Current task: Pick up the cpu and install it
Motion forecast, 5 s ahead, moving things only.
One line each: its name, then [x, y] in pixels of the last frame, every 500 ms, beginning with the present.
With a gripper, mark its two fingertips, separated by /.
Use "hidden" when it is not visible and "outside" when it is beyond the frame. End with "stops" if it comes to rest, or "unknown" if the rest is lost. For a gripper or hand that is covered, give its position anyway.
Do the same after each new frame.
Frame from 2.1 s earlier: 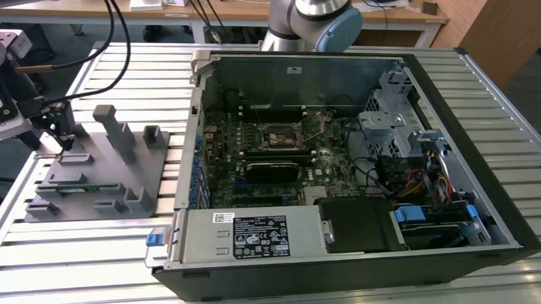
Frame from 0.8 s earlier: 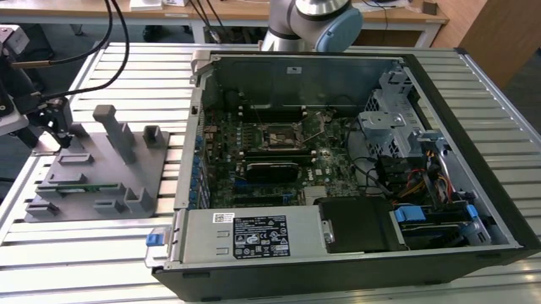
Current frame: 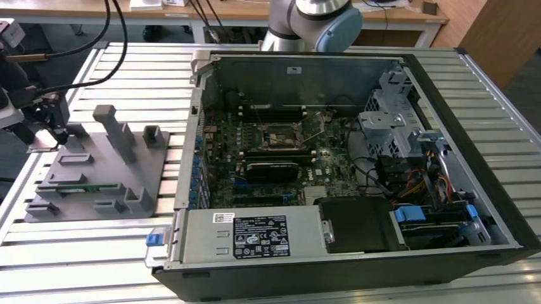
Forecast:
silver square CPU: [43, 140] [40, 137] [37, 134] [36, 132] [35, 131] [33, 129] [32, 128] [30, 126] [28, 124] [26, 122] [23, 120]
gripper: [66, 145]/[39, 146] [63, 142]/[36, 143] [61, 140]/[34, 140] [60, 138]/[32, 139] [59, 137]/[31, 137] [58, 136]/[30, 136] [57, 134]/[29, 135] [55, 132]/[27, 133] [54, 130]/[25, 131] [52, 128]/[23, 128] [50, 126]/[21, 126]

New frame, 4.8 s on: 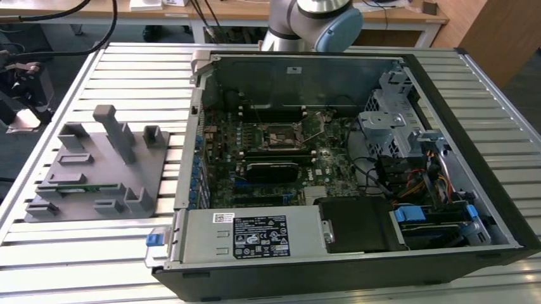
silver square CPU: [25, 121] [22, 118] [20, 117] [19, 115] [18, 113] [16, 111] [15, 109] [14, 107] [12, 106] [10, 104] [9, 102]
gripper: [51, 127]/[22, 127] [50, 125]/[20, 125] [48, 123]/[19, 124] [47, 121]/[17, 122] [46, 119]/[16, 120] [44, 118]/[14, 118] [43, 116]/[13, 116] [42, 114]/[11, 115] [41, 113]/[10, 113] [40, 111]/[9, 112] [38, 109]/[7, 110]

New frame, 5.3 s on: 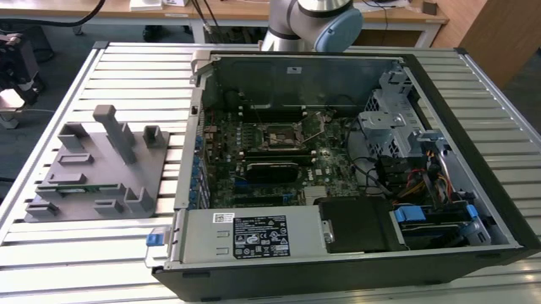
silver square CPU: [8, 101] [6, 99] [5, 97] [3, 94] [1, 91] [1, 89] [0, 87] hidden hidden hidden hidden
gripper: [38, 108]/[6, 109] [36, 107]/[5, 107] [35, 105]/[3, 106] [33, 103]/[1, 103] [31, 100]/outside [29, 98]/outside [27, 95]/outside [25, 93]/outside [23, 90]/outside [20, 86]/outside [18, 83]/outside

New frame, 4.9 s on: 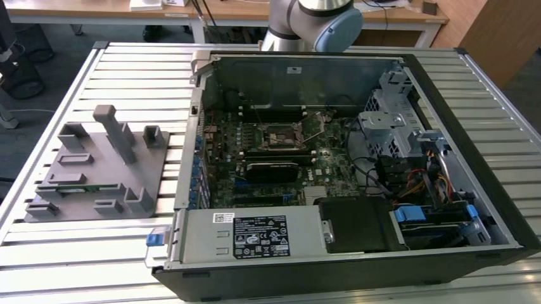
silver square CPU: hidden hidden hidden hidden hidden hidden hidden hidden [0, 54] [15, 54] [31, 55]
gripper: [18, 84]/outside [16, 80]/outside [13, 77]/outside [11, 73]/outside [7, 68]/outside [5, 65]/outside [5, 65]/outside [13, 65]/outside [28, 65]/outside [46, 65]/[10, 65] [64, 65]/[28, 65]

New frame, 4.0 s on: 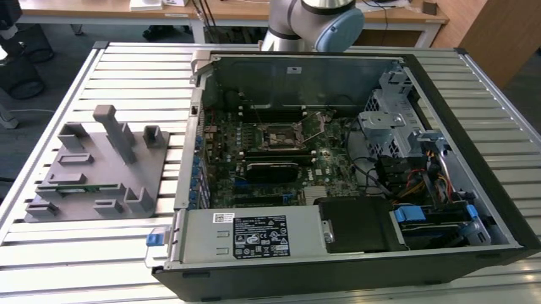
silver square CPU: [0, 54] [15, 54] [31, 55] [46, 55] [62, 56] [73, 56] [82, 56] [88, 56] [93, 56] [99, 56] [105, 55]
gripper: [28, 65]/outside [46, 65]/[10, 65] [64, 65]/[28, 65] [81, 65]/[46, 66] [95, 66]/[60, 66] [104, 65]/[70, 66] [111, 65]/[76, 66] [116, 66]/[81, 66] [121, 65]/[88, 66] [128, 65]/[94, 66] [133, 65]/[99, 66]

